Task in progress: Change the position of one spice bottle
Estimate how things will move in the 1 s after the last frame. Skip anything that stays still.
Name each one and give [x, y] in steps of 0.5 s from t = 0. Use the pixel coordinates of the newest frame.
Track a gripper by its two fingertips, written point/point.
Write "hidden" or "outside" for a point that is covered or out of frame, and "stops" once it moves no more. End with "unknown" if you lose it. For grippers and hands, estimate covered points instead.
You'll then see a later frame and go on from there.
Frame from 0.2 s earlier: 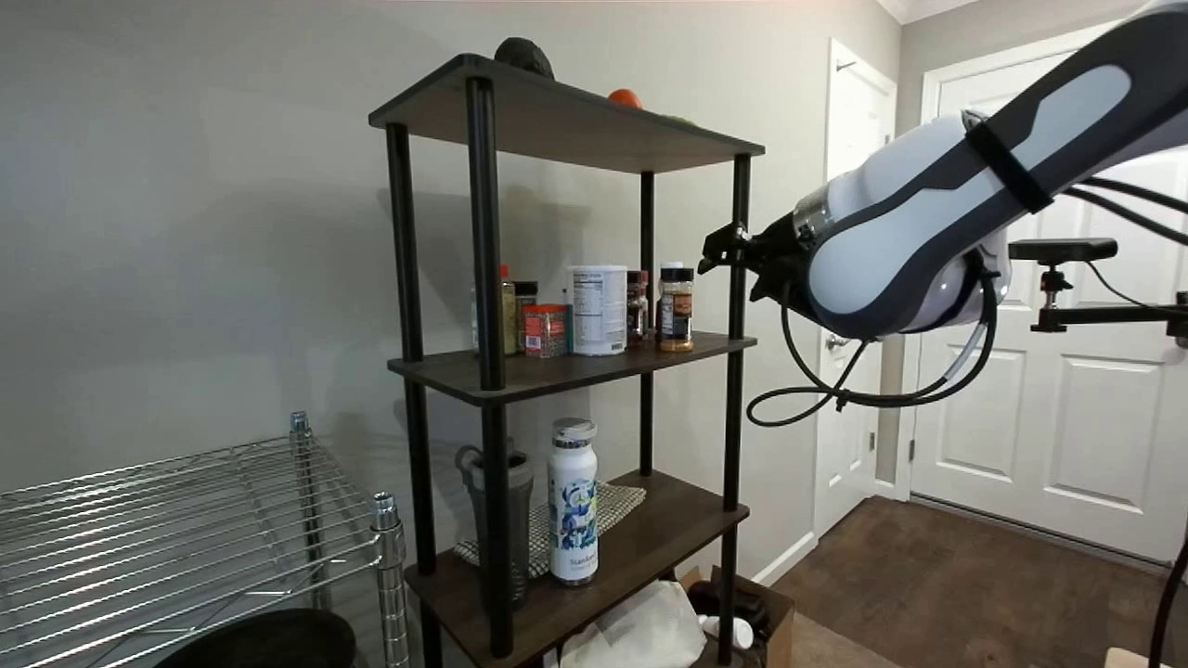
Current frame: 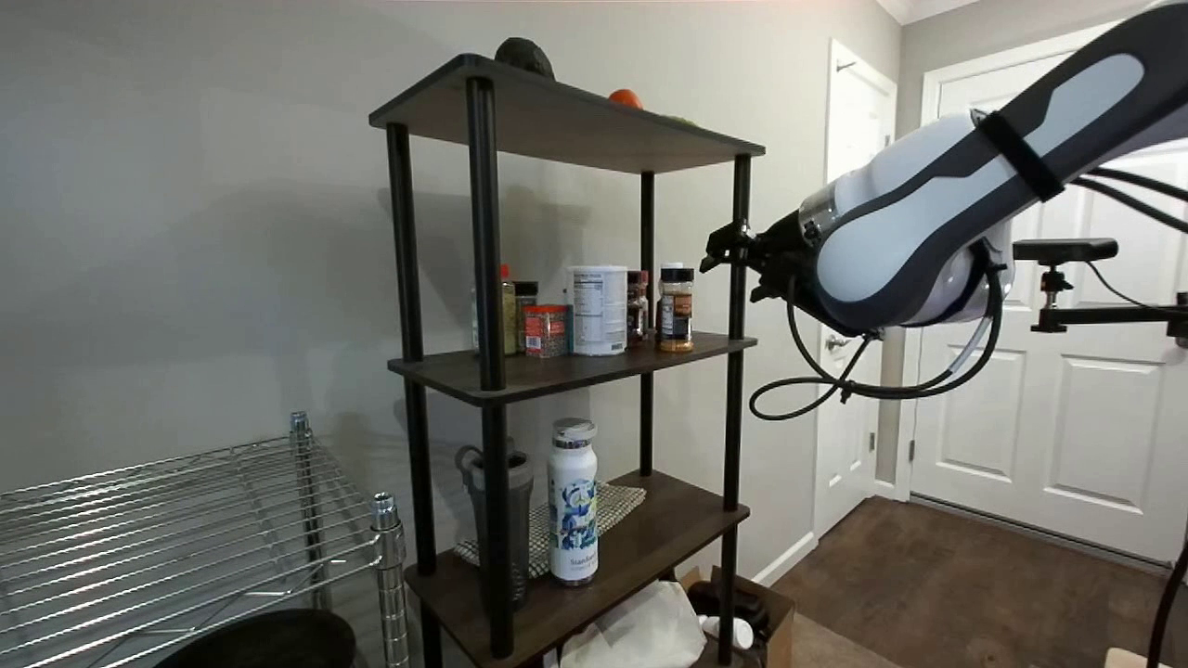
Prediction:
gripper: [749, 297]/[703, 269] [745, 313]/[702, 281] [748, 331]/[707, 301]

